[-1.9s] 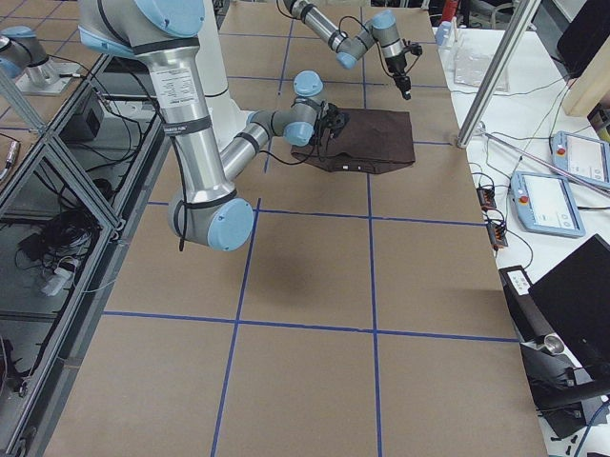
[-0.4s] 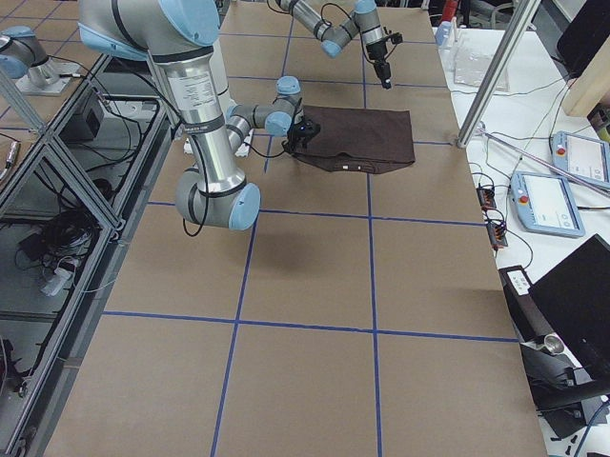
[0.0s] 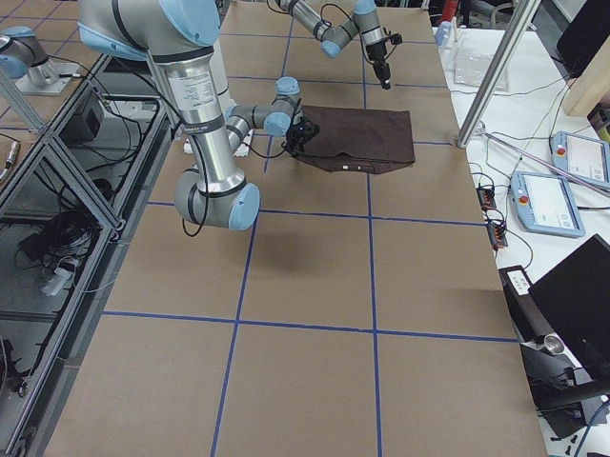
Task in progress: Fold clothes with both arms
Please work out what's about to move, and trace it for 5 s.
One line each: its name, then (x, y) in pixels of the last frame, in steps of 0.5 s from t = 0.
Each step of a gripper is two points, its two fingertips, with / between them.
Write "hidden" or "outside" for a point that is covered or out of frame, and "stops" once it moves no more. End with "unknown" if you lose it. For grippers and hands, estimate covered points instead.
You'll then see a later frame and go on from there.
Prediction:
robot's left gripper: (385, 89)/(388, 90) (385, 89)/(388, 90) (385, 89)/(388, 90) (385, 89)/(388, 90) (385, 89)/(388, 90) (385, 89)/(388, 90) (373, 89)/(376, 89) (327, 97)/(330, 98) (296, 109)/(299, 112) (291, 106)/(295, 110) (290, 108)/(294, 112)
robot's right gripper: (302, 151)/(294, 157) (298, 154)/(298, 155) (298, 153)/(297, 153) (301, 150)/(293, 157) (300, 151)/(292, 158) (296, 154)/(296, 154) (297, 149)/(297, 149) (291, 150)/(291, 150) stops

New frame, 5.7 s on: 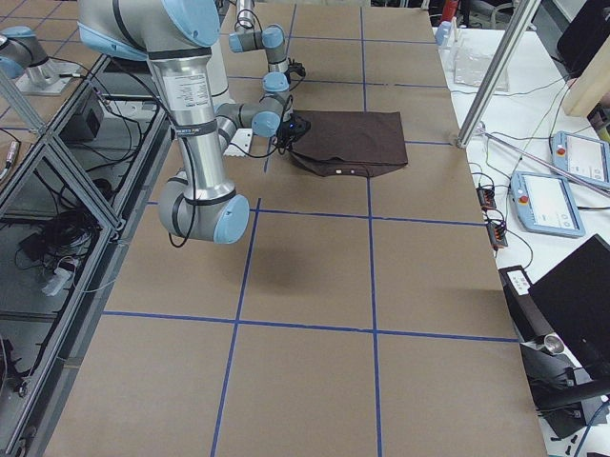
robot's left gripper: (288, 113)/(289, 114) (288, 105)/(288, 105) (289, 87)/(289, 87) (330, 87)/(330, 87) (363, 96)/(363, 96) (394, 99)/(398, 102) (399, 82)/(403, 86) (394, 38)/(393, 43) outside/(377, 4) outside outside
robot's right gripper: (289, 150)/(289, 150) (284, 149)/(283, 150) (286, 142)/(285, 142) (331, 137)/(330, 137) (363, 144)/(362, 144) (391, 153)/(388, 157) (417, 147)/(407, 164) (430, 190)/(426, 213) (417, 245)/(422, 275) (386, 261)/(390, 293) (378, 263)/(382, 295)

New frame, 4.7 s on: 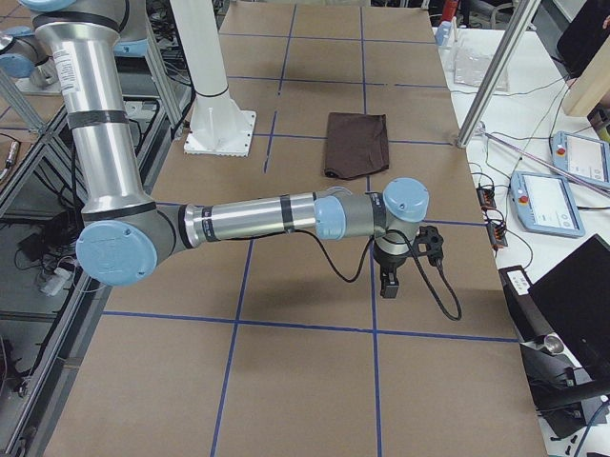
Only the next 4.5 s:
robot's right gripper: (381, 261)/(385, 293) (373, 265)/(376, 297) (362, 269)/(365, 300) (364, 262)/(368, 293) (365, 257)/(370, 288) stops

